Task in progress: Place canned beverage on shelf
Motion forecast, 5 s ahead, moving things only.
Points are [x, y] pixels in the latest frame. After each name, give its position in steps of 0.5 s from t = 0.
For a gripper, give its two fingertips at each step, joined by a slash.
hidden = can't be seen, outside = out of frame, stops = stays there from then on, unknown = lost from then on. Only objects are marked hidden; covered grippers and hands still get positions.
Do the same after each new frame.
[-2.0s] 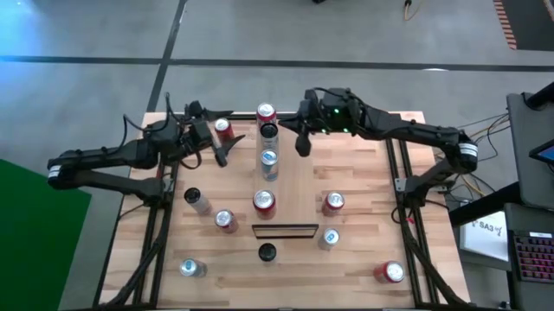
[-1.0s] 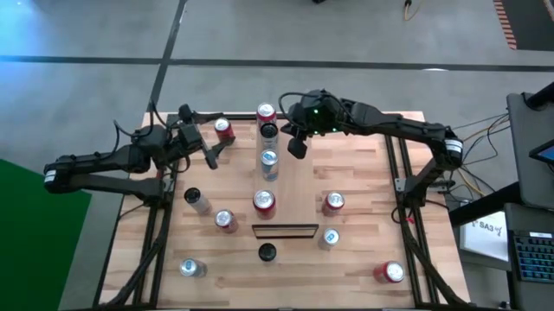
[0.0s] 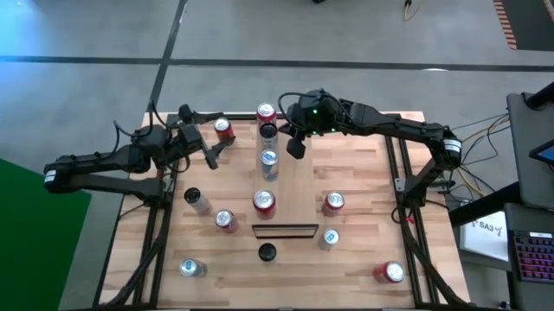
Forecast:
robot's left gripper: [224, 114]/[235, 135] [224, 115]/[235, 135] [224, 115]/[235, 135] [227, 116]/[238, 137] [232, 120]/[241, 141] [236, 128]/[243, 149] [237, 131]/[244, 152] stops
robot's right gripper: [279, 130]/[279, 130] [281, 134]/[281, 134] [278, 137]/[278, 137] [284, 136]/[284, 136] [291, 140]/[291, 140] [289, 158]/[289, 158] [283, 162]/[283, 162] [279, 160]/[279, 160] [277, 162]/[277, 162] [278, 164]/[278, 164] [286, 162]/[286, 162]

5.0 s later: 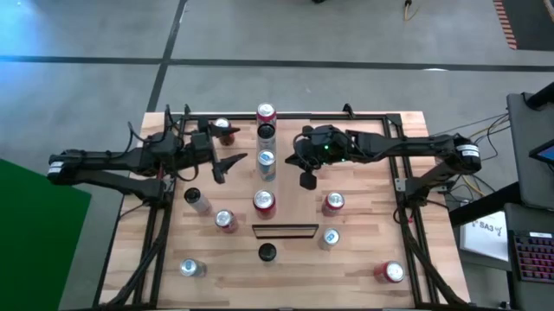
robot's left gripper: [241, 131]/[247, 152] [242, 130]/[248, 152] [242, 131]/[248, 151] [240, 123]/[246, 143] [244, 136]/[250, 157] [234, 169]/[238, 191] [221, 203]/[224, 225] [220, 217]/[225, 238] [217, 217]/[222, 241] [206, 233]/[215, 256] [192, 247]/[204, 269]
robot's right gripper: [286, 162]/[286, 162] [305, 163]/[305, 163] [322, 170]/[322, 170] [329, 180]/[329, 180] [330, 192]/[330, 192] [332, 199]/[332, 199] stops

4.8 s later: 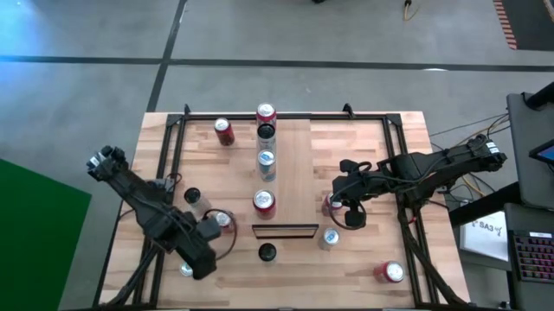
slim blue and silver can: [193, 268] [193, 268] hidden hidden hidden hidden hidden [217, 276] [248, 268] [260, 252] [265, 247]
robot's left gripper: [199, 241]/[209, 264] [187, 255]/[199, 277] [178, 257]/[195, 276] [180, 256]/[196, 274] [182, 260]/[197, 277] [185, 264]/[193, 275] [187, 268]/[195, 280] [201, 264]/[207, 279] [240, 256]/[238, 274] [250, 235]/[248, 252] [255, 228]/[252, 245]
robot's right gripper: [331, 200]/[331, 200] [331, 200]/[331, 200] [331, 201]/[331, 201] [331, 203]/[331, 203] [331, 203]/[331, 203] [330, 205]/[330, 205] [330, 209]/[330, 209] [332, 221]/[332, 221] [327, 232]/[327, 232] [311, 234]/[311, 234] [295, 245]/[292, 233]

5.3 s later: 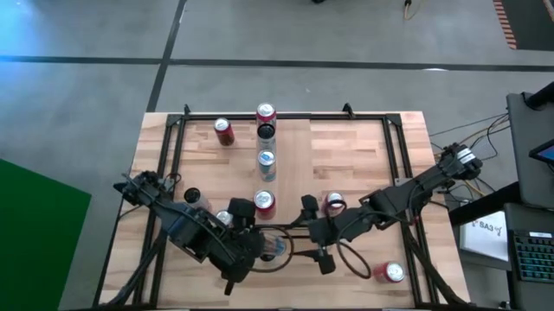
slim blue and silver can: [268, 244] [274, 246] [275, 245] [276, 244] [281, 232] [286, 219] [294, 189] [298, 166] stops
robot's left gripper: [259, 230]/[256, 246] [263, 230]/[260, 248] [265, 228]/[262, 246] [269, 229]/[266, 246] [273, 224]/[267, 244] [270, 212]/[265, 234] [269, 197]/[266, 219] [258, 165]/[261, 186] [254, 160]/[258, 181] stops
robot's right gripper: [289, 253]/[284, 231] [278, 255]/[272, 230] [274, 253]/[269, 228] [273, 250]/[270, 234] [277, 247]/[273, 231] [288, 232]/[285, 217] [295, 199]/[294, 183] [292, 175]/[292, 160] [293, 167]/[293, 153] [293, 167]/[294, 153] [289, 169]/[290, 156]

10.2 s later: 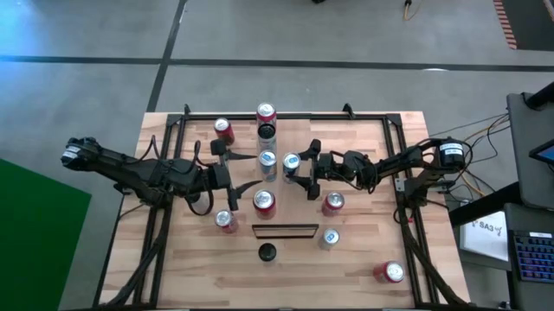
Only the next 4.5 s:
robot's right gripper: [286, 174]/[287, 157] [287, 173]/[288, 155] [289, 171]/[290, 153] [292, 169]/[293, 150] [301, 164]/[301, 146] [312, 162]/[312, 162] [304, 168]/[304, 168] [300, 168]/[300, 168] stops

